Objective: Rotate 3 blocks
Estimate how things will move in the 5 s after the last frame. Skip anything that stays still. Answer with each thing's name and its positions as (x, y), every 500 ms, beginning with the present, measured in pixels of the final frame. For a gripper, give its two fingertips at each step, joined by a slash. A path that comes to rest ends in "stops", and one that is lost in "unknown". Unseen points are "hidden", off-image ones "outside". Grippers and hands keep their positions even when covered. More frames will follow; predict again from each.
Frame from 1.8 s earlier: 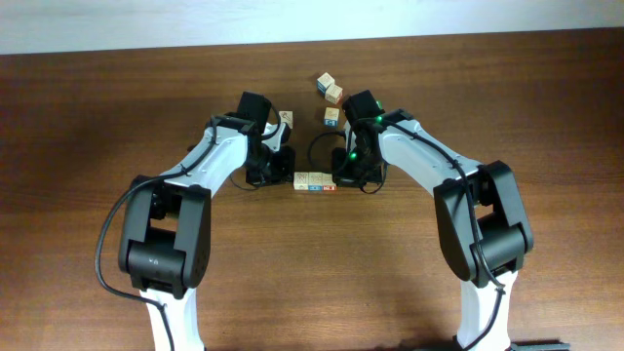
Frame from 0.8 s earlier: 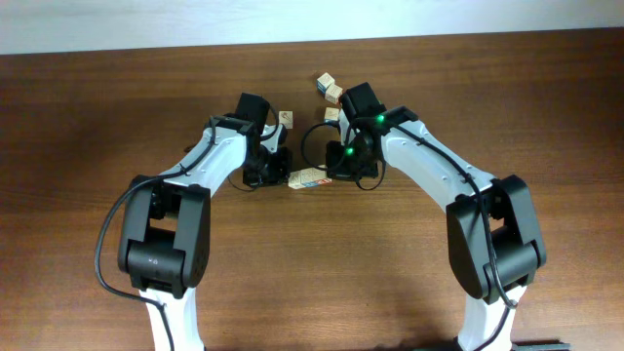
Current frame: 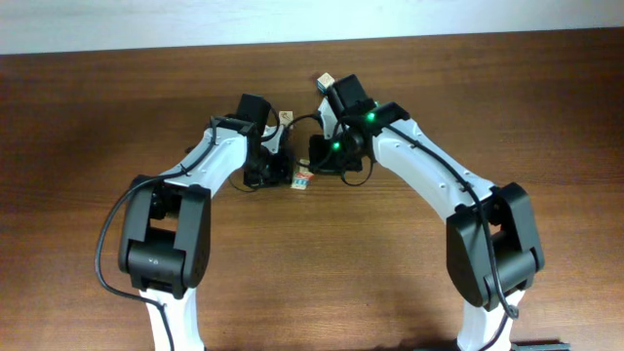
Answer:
robot's left gripper: (292, 183)/(292, 183) (299, 184)/(299, 184) (300, 185)/(300, 185) (290, 175)/(290, 175) (294, 165)/(294, 165) (293, 166)/(293, 166) (292, 172)/(292, 172) (299, 175)/(299, 175) (292, 168)/(292, 168) (288, 159)/(288, 159) (276, 156)/(276, 156)
robot's right gripper: (310, 170)/(310, 170) (306, 172)/(307, 172) (309, 169)/(309, 169) (318, 164)/(318, 164) (323, 162)/(324, 162) (324, 162)/(324, 162) (324, 163)/(324, 163) (324, 163)/(324, 163) (325, 158)/(325, 158) (317, 149)/(317, 149) (309, 151)/(310, 151)

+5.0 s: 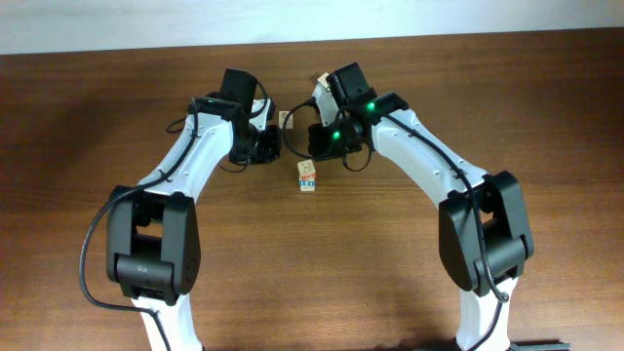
robot's left gripper: (276, 156)/(276, 156) (275, 156)/(275, 156) (273, 154)/(273, 154) (230, 114)/(230, 114) (132, 116)/(189, 114) stops
robot's right gripper: (309, 151)/(310, 151) (311, 158)/(311, 158) (317, 142)/(324, 141) (379, 90)/(400, 93) (429, 102)/(487, 105) (439, 115)/(500, 115) (438, 80)/(501, 68) (441, 144)/(501, 127) (432, 206)/(485, 194) (427, 216)/(478, 204) (427, 216)/(478, 204)

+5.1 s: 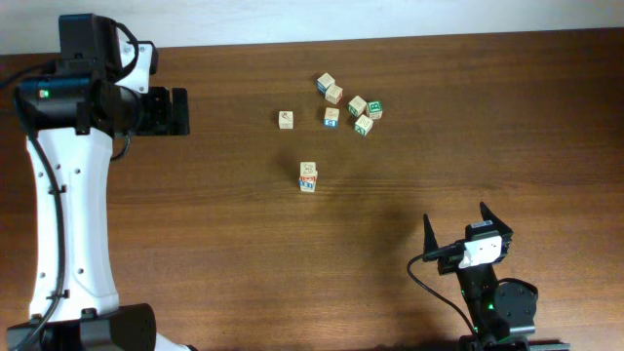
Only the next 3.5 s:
robot's left gripper: (130, 117)/(187, 115) (115, 107)/(176, 105) (122, 169)/(184, 169) (139, 213)/(197, 212) (144, 226)/(200, 225) stops

